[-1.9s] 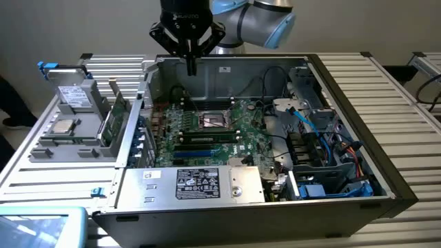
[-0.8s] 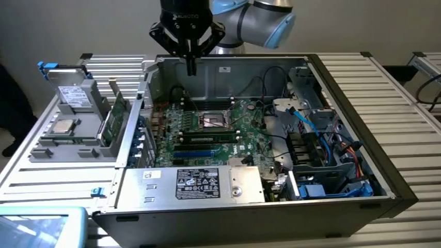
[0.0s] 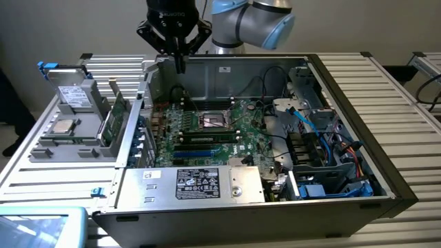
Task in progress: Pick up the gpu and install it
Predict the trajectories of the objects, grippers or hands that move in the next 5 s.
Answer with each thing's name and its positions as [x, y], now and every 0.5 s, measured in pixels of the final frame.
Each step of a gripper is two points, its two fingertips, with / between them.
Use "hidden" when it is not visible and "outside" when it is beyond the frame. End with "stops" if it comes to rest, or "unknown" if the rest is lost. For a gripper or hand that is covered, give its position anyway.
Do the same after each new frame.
gripper: [181, 70]/[180, 70] [170, 69]/[169, 69] [158, 68]/[158, 68] [147, 68]/[146, 68] [136, 68]/[135, 68] [125, 71]/[125, 71] [112, 73]/[112, 73] [102, 74]/[101, 74] [91, 75]/[90, 75] [80, 76]/[79, 76] [79, 76]/[78, 76]

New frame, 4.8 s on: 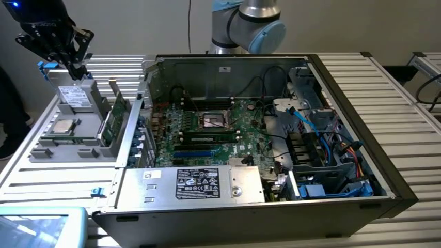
gripper: [79, 76]/[78, 76] [79, 76]/[78, 76] [79, 76]/[78, 76] [82, 77]/[76, 76] [86, 77]/[71, 76] [89, 80]/[72, 80] [91, 83]/[74, 83] [92, 87]/[76, 87] [95, 90]/[79, 90] [97, 93]/[81, 93] [99, 97]/[83, 97]

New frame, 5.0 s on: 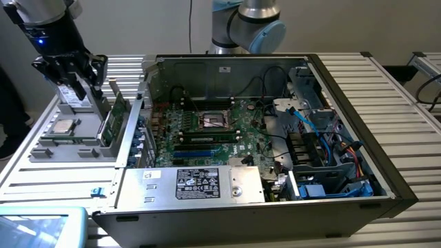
gripper: [99, 97]/[83, 97] [101, 100]/[85, 100] [102, 103]/[87, 103] [105, 106]/[90, 106] [107, 109]/[92, 109] [109, 111]/[94, 111] [111, 112]/[96, 112] [112, 114]/[97, 114] [113, 116]/[99, 116] [114, 118]/[100, 118] [116, 120]/[102, 120]

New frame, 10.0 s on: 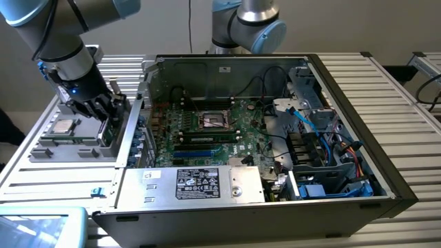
green graphics card: [113, 118] [111, 115] [108, 112] [106, 110] [103, 106] [100, 101] [96, 97] [93, 92] [89, 86] [86, 80] [83, 74]
gripper: [116, 125]/[109, 125] [115, 121]/[107, 122] [113, 118]/[105, 118] [111, 116]/[103, 116] [108, 113]/[100, 113] [105, 110]/[97, 110] [102, 104]/[94, 104] [99, 98]/[90, 98] [95, 92]/[86, 92] [91, 85]/[82, 84] [90, 78]/[80, 78]

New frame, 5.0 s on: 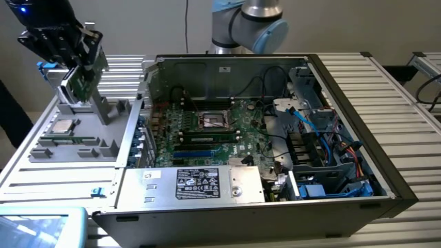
green graphics card: [83, 74] [83, 68] [85, 63] [93, 62] [102, 62] [114, 62] [126, 63] [138, 64] [151, 65] [164, 66] [175, 68]
gripper: [90, 78]/[80, 78] [89, 71]/[79, 70] [91, 65]/[81, 64] [99, 62]/[88, 62] [109, 61]/[98, 61] [121, 61]/[110, 60] [133, 61]/[122, 60] [146, 61]/[134, 60] [159, 62]/[148, 61] [172, 62]/[161, 62] [185, 63]/[174, 62]

